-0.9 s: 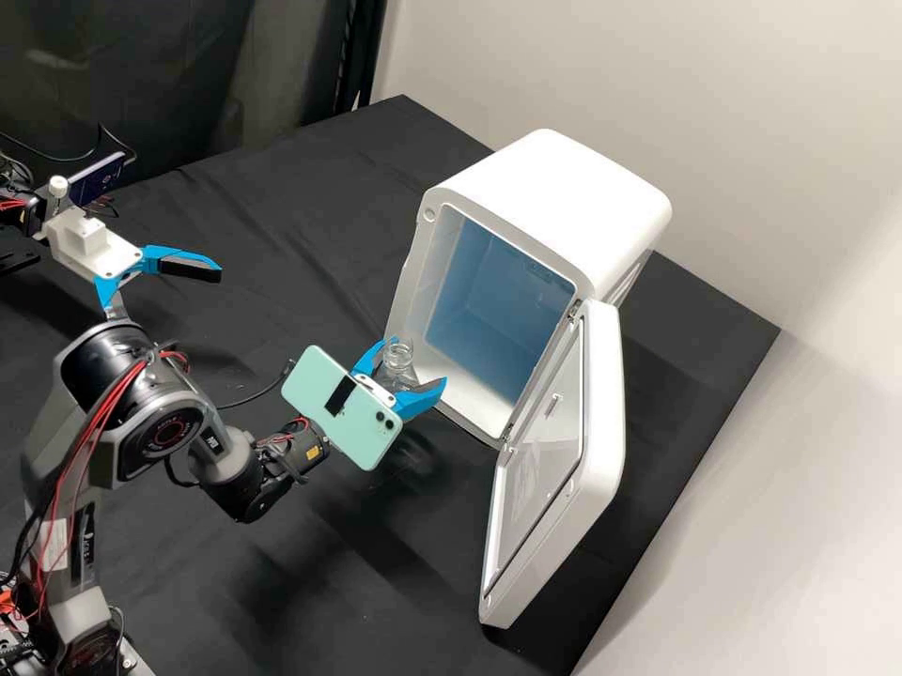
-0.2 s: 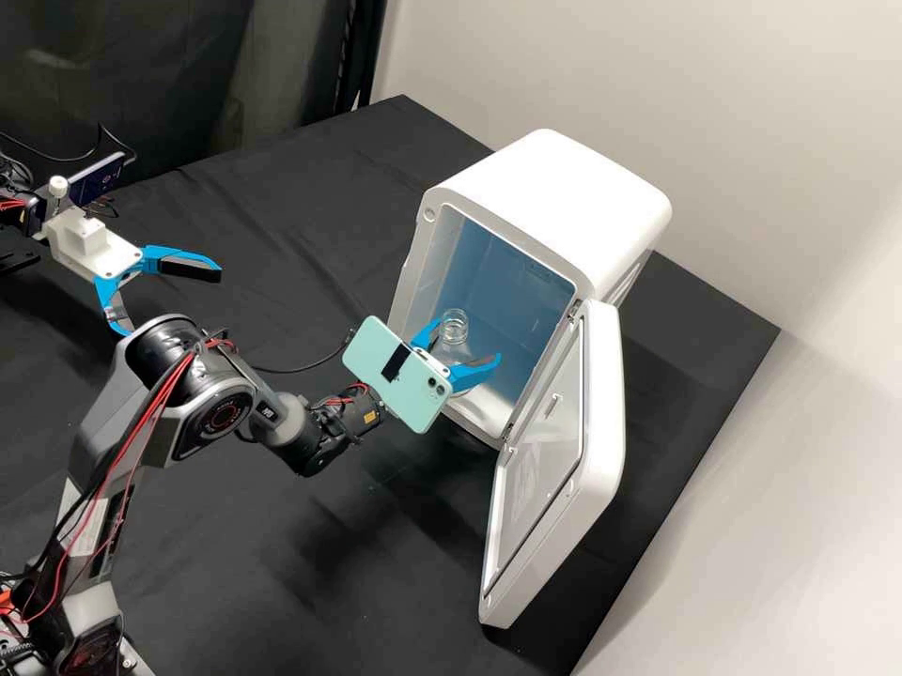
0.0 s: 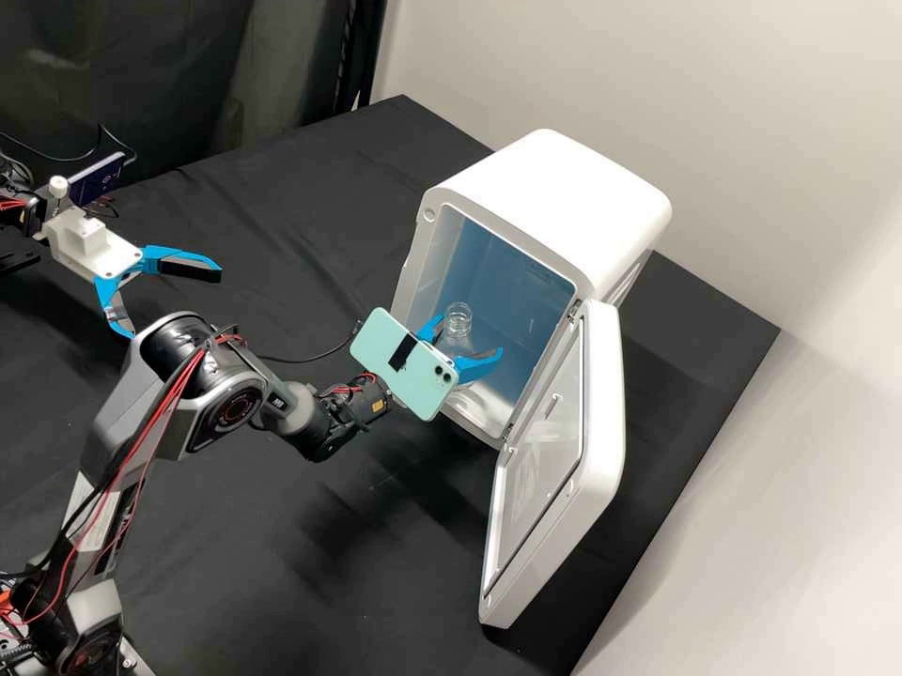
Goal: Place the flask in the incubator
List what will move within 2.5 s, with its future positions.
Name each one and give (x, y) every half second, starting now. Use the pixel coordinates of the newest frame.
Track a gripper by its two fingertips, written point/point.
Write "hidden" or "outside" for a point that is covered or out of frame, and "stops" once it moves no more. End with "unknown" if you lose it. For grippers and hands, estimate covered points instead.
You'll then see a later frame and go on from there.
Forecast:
clear glass flask: (455, 348) (461, 342) (484, 345) (499, 351) stops
right gripper: (451, 313)/(503, 351) (456, 309)/(509, 341) (480, 314)/(532, 348) (495, 318)/(546, 353) stops

